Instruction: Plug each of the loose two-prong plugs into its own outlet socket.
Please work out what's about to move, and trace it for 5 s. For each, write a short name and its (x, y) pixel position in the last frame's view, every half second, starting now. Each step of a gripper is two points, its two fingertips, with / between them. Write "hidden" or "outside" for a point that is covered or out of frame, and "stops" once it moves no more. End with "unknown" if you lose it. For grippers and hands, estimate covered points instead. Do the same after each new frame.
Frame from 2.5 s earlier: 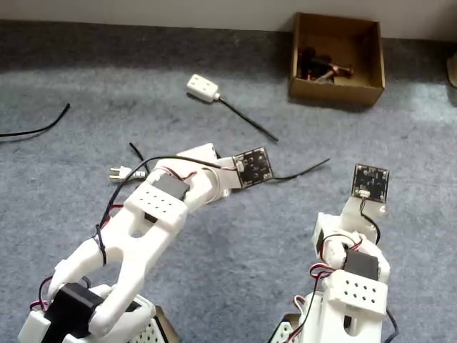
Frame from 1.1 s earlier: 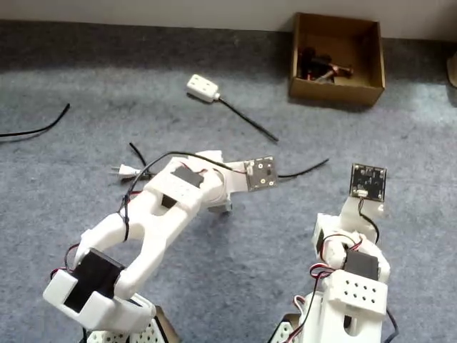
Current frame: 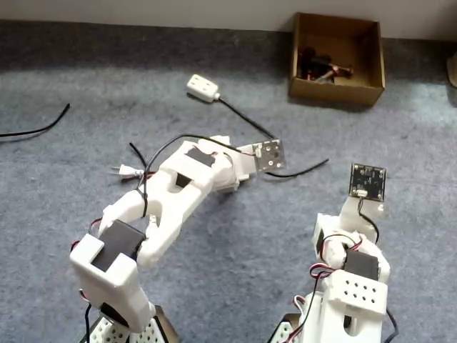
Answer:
white outlet socket with curved black cord: (251, 171) (250, 169) (241, 149) (254, 160) (261, 175) (261, 183) (261, 184) (265, 190) (272, 195) stops
left gripper: (221, 159)/(226, 189) (221, 159)/(226, 180) (213, 153)/(223, 171) (225, 165)/(238, 183) (232, 182)/(246, 198) (233, 193)/(248, 208) (234, 195)/(250, 210) (237, 198)/(254, 214) (243, 201)/(262, 218) (236, 190)/(263, 205) (194, 171)/(226, 179)

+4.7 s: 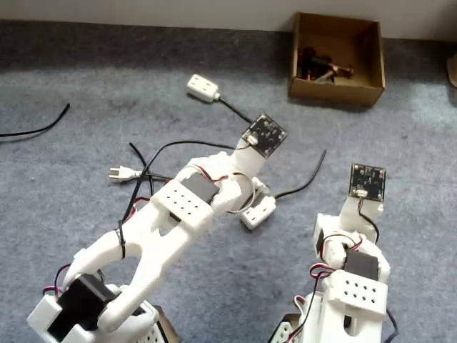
left gripper: (230, 182)/(261, 194) (170, 164)/(203, 169) (107, 166)/(141, 166) (70, 211)/(89, 208) (69, 222)/(85, 219) (64, 230)/(79, 227) (59, 238)/(74, 234) (60, 240)/(75, 236) (53, 245)/(67, 239) (50, 247)/(64, 241) (48, 249)/(62, 242)
right gripper: (338, 232)/(346, 233) (338, 232)/(346, 233) (338, 232)/(346, 233) (338, 232)/(346, 233) (317, 227)/(326, 227) (278, 219)/(287, 217) (234, 212)/(245, 206) (193, 208)/(207, 199) (168, 214)/(184, 203) (160, 222)/(176, 210) (151, 230)/(168, 216)

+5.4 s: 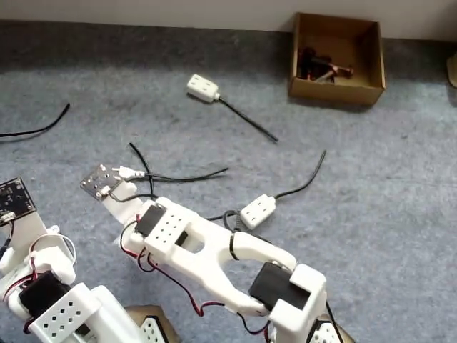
white two-prong plug with black cord: (151, 203) (152, 199) (155, 198) hidden hidden hidden (268, 169) (296, 179) (317, 184) (318, 189) (320, 193)
white two-prong plug with black cord: (157, 176) (157, 176) (157, 176) (162, 170) (167, 165) stops
left gripper: (46, 250)/(59, 244) (46, 250)/(59, 244) (47, 251)/(61, 244) (50, 249)/(63, 243) (52, 247)/(66, 241) (52, 247)/(66, 241) (54, 246)/(67, 240) (59, 242)/(74, 237) stops
right gripper: (145, 236)/(162, 221) (150, 230)/(164, 219) (154, 227)/(166, 218) (178, 218)/(189, 209) (201, 209)/(213, 201) (235, 196)/(247, 190) (269, 188)/(281, 184) (300, 198)/(312, 194) (318, 206)/(331, 203) (318, 213)/(331, 210) (318, 219)/(331, 216)

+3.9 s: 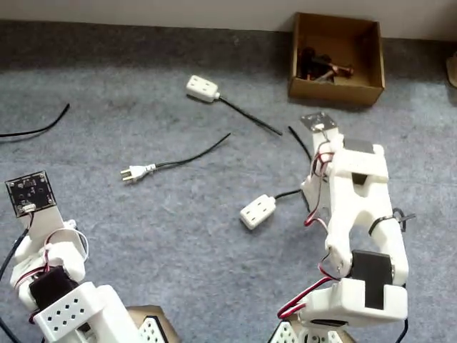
white two-prong plug with black cord: (316, 184) (318, 188) (320, 192) (321, 197) stops
right gripper: (318, 205)/(331, 202) (318, 211)/(331, 208) (318, 217)/(331, 215) (318, 224)/(331, 221) (319, 218)/(337, 215) (315, 214)/(335, 213) (314, 218)/(334, 217) (315, 218)/(334, 216) (315, 217)/(334, 215) (314, 224)/(332, 222) (316, 225)/(333, 223)

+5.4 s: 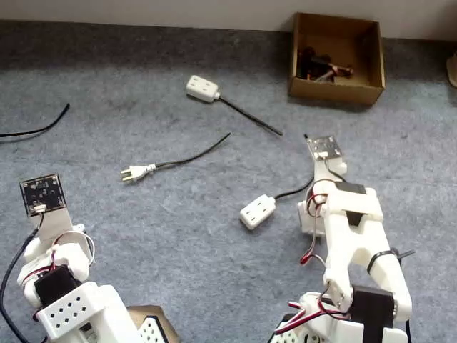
left gripper: (67, 243)/(81, 239) (67, 243)/(81, 239) (67, 243)/(81, 239) (67, 243)/(81, 239) (67, 243)/(82, 239) (69, 242)/(84, 239) (73, 240)/(88, 237) stops

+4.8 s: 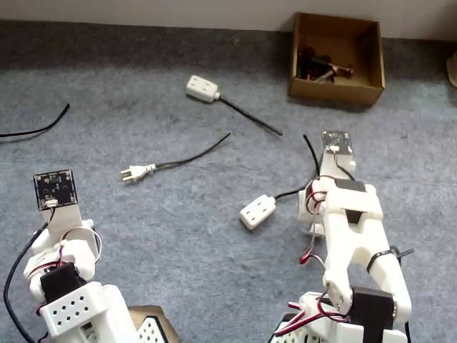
white two-prong plug with black cord: (319, 196) (318, 196) (317, 197) (316, 197) (316, 197) (316, 197) (316, 197) (315, 198) (310, 200) (306, 202) (306, 202)
right gripper: (315, 221)/(333, 221) (315, 222)/(333, 222) (314, 223)/(332, 223) (314, 224)/(332, 224) (315, 222)/(333, 222) (316, 220)/(333, 219) (313, 226)/(331, 225) (313, 226)/(330, 225) (311, 229)/(326, 227) (311, 234)/(324, 231) (311, 235)/(324, 232)

